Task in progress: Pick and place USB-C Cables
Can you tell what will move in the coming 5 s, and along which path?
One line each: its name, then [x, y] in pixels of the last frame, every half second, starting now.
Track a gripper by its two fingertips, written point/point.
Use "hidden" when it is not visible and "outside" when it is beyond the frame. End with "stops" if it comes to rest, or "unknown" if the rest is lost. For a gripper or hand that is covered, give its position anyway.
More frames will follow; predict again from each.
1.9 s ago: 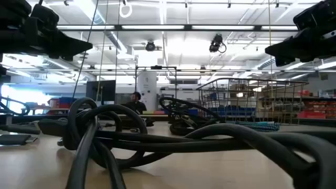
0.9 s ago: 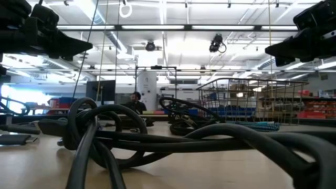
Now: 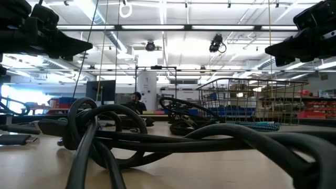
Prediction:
robot's left gripper: [93, 48]/[92, 47] [93, 47]/[92, 47] [93, 48]/[92, 47] [93, 48]/[92, 47] [93, 44]/[92, 43] [91, 23]/[90, 22] [88, 13]/[88, 12] outside outside [92, 12]/[92, 4] [102, 41]/[100, 35]
robot's right gripper: [268, 50]/[266, 51] [268, 50]/[266, 51] [267, 49]/[265, 50] [266, 45]/[264, 46] [268, 10]/[266, 12] outside outside outside outside outside outside

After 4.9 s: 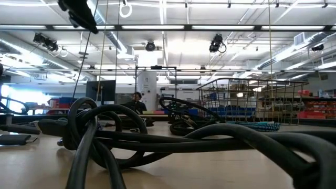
black bundled USB-C cable: [132, 123] [132, 123] [132, 123] [132, 123] [132, 123] [132, 123] [133, 124] [145, 84] [150, 35] [143, 5] [143, 6]
robot's left gripper: [99, 35]/[97, 29] [118, 69]/[114, 64] [120, 118]/[112, 120] [136, 109]/[130, 112] [132, 117]/[125, 121] [130, 125]/[122, 129] [129, 130]/[127, 132] [145, 109]/[145, 110] [155, 17]/[155, 17] [152, 1]/outside [152, 1]/[152, 1]

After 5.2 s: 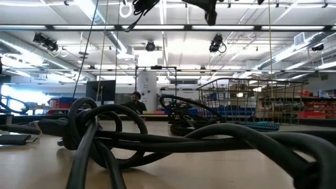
black bundled USB-C cable: [143, 6] [143, 6] [143, 6] [149, 3] [155, 4] [173, 6] [202, 5] [231, 3] [235, 16] [233, 32] [231, 48]
robot's left gripper: [151, 2]/[152, 1] [152, 2]/[152, 1] [151, 2]/[152, 1] outside outside outside stops
robot's right gripper: outside outside/[164, 2] outside/[147, 3] outside outside [170, 0]/[170, 3] outside outside [240, 19]/[241, 21] [232, 38]/[233, 39] [224, 44]/[226, 45]

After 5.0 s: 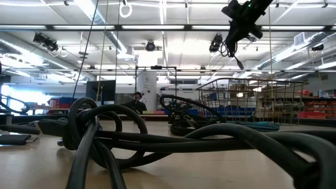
black bundled USB-C cable: [231, 48] [236, 60] [245, 70] [246, 83] [242, 89] [238, 98] [235, 108] [234, 114] [234, 119] stops
robot's left gripper: outside outside outside outside outside outside outside outside [147, 1]/outside [155, 32]/[157, 27] [166, 64]/[172, 60]
robot's right gripper: [224, 44]/[226, 45] [230, 55]/[232, 56] [241, 63]/[243, 64] [242, 73]/[244, 75] [237, 80]/[238, 81] [231, 89]/[233, 90] [227, 101]/[229, 102] [222, 97]/[226, 101] [209, 64]/[210, 69] outside outside

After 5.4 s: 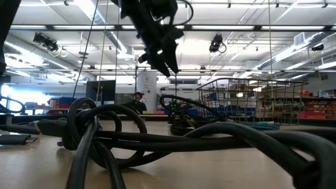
black cable with red tie: [184, 120] [184, 120] [184, 120] [184, 120] [183, 120] [177, 89] [161, 36] [150, 1] hidden hidden hidden
robot's left gripper: [170, 77]/[177, 74] [174, 97]/[182, 95] [176, 109]/[184, 108] [175, 123]/[183, 123] [175, 121]/[177, 121] [170, 87]/[171, 87] [163, 28]/[164, 27] outside outside stops

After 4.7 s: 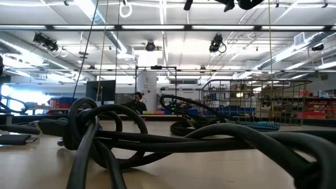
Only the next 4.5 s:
black cable with red tie: hidden hidden hidden [185, 10] [234, 7] [249, 16] [245, 35] [240, 62] [243, 79] [246, 95]
robot's right gripper: outside outside outside outside/[195, 0] outside outside [247, 28]/[247, 30] [246, 53]/[246, 53] [249, 68]/[250, 68] [253, 83]/[254, 84]

